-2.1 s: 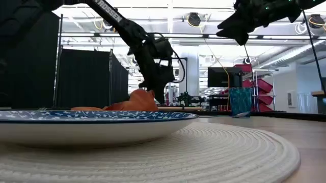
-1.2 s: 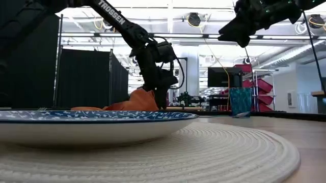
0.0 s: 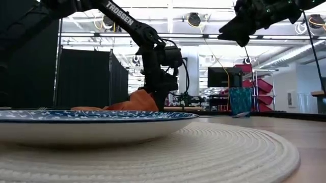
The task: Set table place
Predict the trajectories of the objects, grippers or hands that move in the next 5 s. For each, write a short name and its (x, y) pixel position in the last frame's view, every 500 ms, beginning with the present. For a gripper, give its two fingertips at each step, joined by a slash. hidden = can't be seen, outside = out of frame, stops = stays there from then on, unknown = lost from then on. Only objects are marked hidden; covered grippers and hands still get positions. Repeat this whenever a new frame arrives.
orange cloth napkin: (127, 104) (127, 104) (137, 102) (146, 101) (140, 102) (129, 102) (126, 103) (123, 103) (120, 103) (117, 104) (117, 104)
left gripper: (160, 111)/(153, 109) (160, 111)/(155, 110) (163, 103)/(160, 102) (164, 95)/(162, 94) (152, 95)/(150, 94) (130, 95)/(127, 94) (128, 96)/(125, 95) (126, 96)/(123, 96) (123, 99)/(117, 98) (119, 104)/(108, 104) (119, 105)/(108, 104)
right gripper: (218, 38)/(219, 31) (218, 38)/(219, 31) (218, 38)/(219, 31) (218, 39)/(219, 32) (219, 41)/(221, 34) (219, 42)/(221, 34) (219, 42)/(221, 34) (219, 42)/(220, 34) (219, 42)/(220, 34) (214, 45)/(215, 37) (190, 64)/(190, 58)

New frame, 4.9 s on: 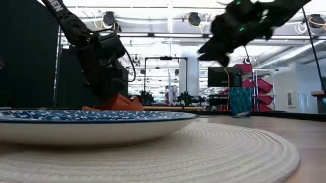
orange cloth napkin: (117, 104) (117, 104) (117, 104) (124, 106) (132, 108) (139, 108) (144, 108) stops
left gripper: (119, 105)/(108, 105) (120, 102)/(110, 101) (114, 81)/(106, 78) (110, 71)/(103, 69) (105, 61)/(100, 59) (103, 54)/(98, 53) stops
right gripper: (198, 59)/(198, 52) (157, 84)/(156, 81) (148, 100)/(146, 96) (157, 104)/(155, 101) (166, 108)/(163, 106) (163, 101)/(160, 99) (151, 90)/(148, 87) (154, 98)/(150, 96) (155, 102)/(152, 100) (157, 106)/(154, 103) (160, 109)/(156, 107)

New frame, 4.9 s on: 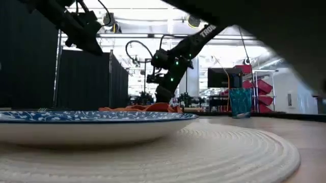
orange cloth napkin: (144, 108) (144, 108) (144, 108) (145, 108) (145, 108) (145, 108) (145, 107) (143, 106) (136, 103) (120, 103) (97, 98)
right gripper: (160, 109)/(156, 107) (162, 109)/(158, 107) (164, 110)/(160, 108) (162, 109)/(156, 107) (158, 109)/(153, 106) (153, 108)/(149, 106) (149, 107)/(146, 105) (144, 103)/(142, 101) (137, 98)/(134, 96) (123, 107)/(120, 106) (95, 102)/(92, 100)

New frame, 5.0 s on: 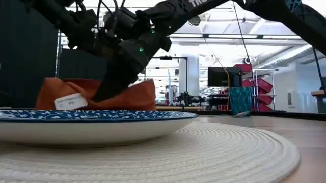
orange cloth napkin: (97, 98) (97, 100) (99, 106) stops
left gripper: (104, 56)/(99, 55) (103, 56)/(99, 55) (100, 59)/(93, 57) (75, 74)/(65, 72) (43, 103)/(28, 102) (49, 108)/(36, 107) (59, 91)/(47, 91) (52, 107)/(40, 106) (63, 107)/(47, 107) (66, 110)/(52, 110) (72, 108)/(69, 108)
right gripper: (95, 102)/(92, 100) (100, 95)/(96, 92) (119, 47)/(116, 43) (184, 31)/(181, 29) (201, 35)/(198, 33) (204, 38)/(201, 35) stops

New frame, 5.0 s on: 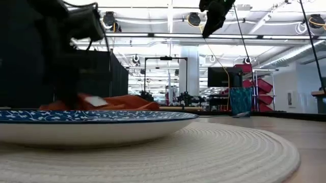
orange cloth napkin: (101, 105) (88, 90) (49, 89) (36, 97) (37, 101) stops
left gripper: (72, 108)/(69, 108) (73, 73)/(70, 73) (39, 67)/(35, 67) (23, 80)/(15, 80) (36, 65)/(27, 63) (54, 66)/(47, 64) (62, 98)/(55, 97) (73, 91)/(66, 89) (76, 83)/(69, 82) (70, 90)/(64, 88) (68, 98)/(61, 97)
right gripper: (205, 38)/(202, 36) (204, 38)/(202, 36) (204, 38)/(202, 36) (204, 38)/(202, 36) (204, 38)/(202, 36) (202, 45)/(200, 42) (198, 56)/(196, 53) stops

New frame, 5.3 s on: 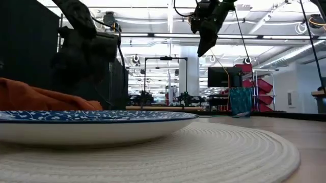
orange cloth napkin: (35, 101) (43, 101) (62, 98) (70, 95) (74, 94) (81, 92) (85, 95) (84, 106) stops
left gripper: (66, 103)/(60, 102) (69, 97)/(65, 96) (81, 86)/(78, 85) (90, 80)/(87, 79) (95, 78)/(92, 77) (92, 70)/(89, 70) (94, 65)/(91, 64) (99, 76)/(93, 74) (105, 93)/(97, 91) (107, 103)/(99, 101) (110, 109)/(102, 108)
right gripper: (200, 57)/(198, 54) (199, 57)/(197, 54) (199, 57)/(197, 54) (198, 57)/(196, 54) (198, 57)/(196, 53) (199, 57)/(197, 54) (199, 57)/(197, 54) (194, 57)/(193, 52) (190, 57)/(189, 50) stops

